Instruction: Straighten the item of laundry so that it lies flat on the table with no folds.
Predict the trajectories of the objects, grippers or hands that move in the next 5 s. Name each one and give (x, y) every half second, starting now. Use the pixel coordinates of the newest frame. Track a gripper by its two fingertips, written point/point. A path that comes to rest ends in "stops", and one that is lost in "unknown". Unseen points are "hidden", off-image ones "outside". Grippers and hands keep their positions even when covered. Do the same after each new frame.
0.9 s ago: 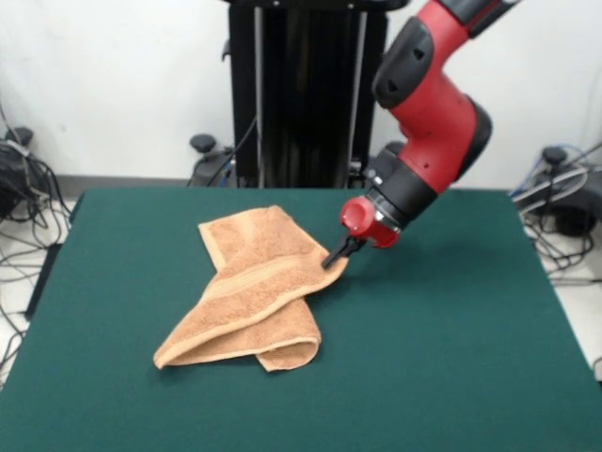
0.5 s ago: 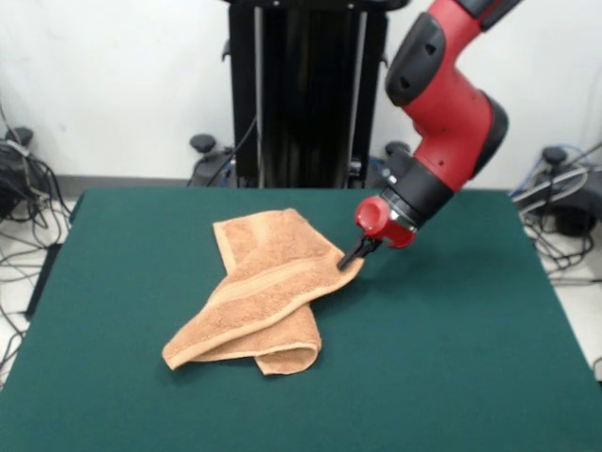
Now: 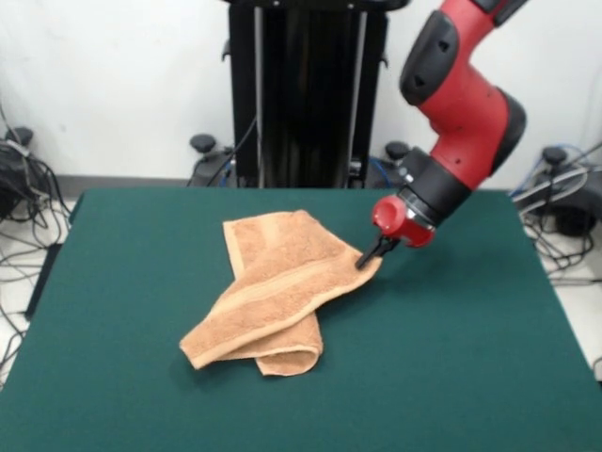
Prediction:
orange towel: (278, 291) (305, 287) (324, 291) (342, 298) (355, 302) (362, 304) (380, 306) (420, 313) (428, 315) (414, 314) (407, 312)
black two-finger gripper: (358, 266)/(364, 267) (388, 257)/(393, 259) (409, 255)/(415, 257) (431, 255)/(437, 257) (447, 255)/(452, 256) (458, 254)/(463, 255) (480, 252)/(486, 254) (519, 247)/(525, 249) (526, 238)/(532, 240) (473, 233)/(480, 235) (455, 227)/(461, 229)

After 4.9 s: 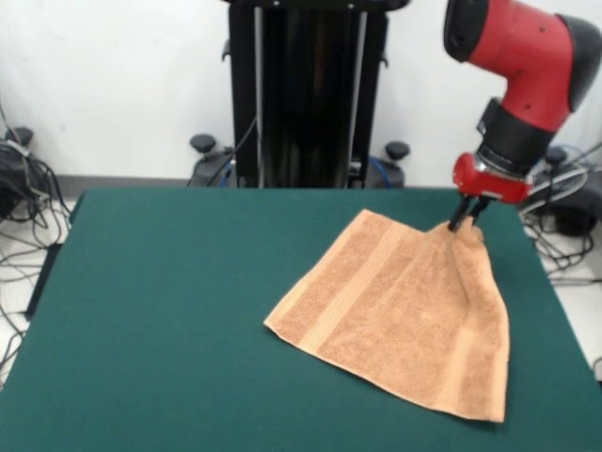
orange towel: (407, 313) (407, 311) (408, 309) (413, 305) (415, 304) (415, 303) (419, 299) (425, 300) stops
black two-finger gripper: (452, 228)/(459, 230) (463, 226)/(470, 228) (472, 223)/(478, 225) (487, 222)/(493, 224) (489, 225)/(494, 227) (488, 229)/(493, 231) (500, 230)/(506, 232) (520, 236)/(525, 238) (521, 239)/(527, 240) (523, 236)/(529, 238) (524, 234)/(530, 236)

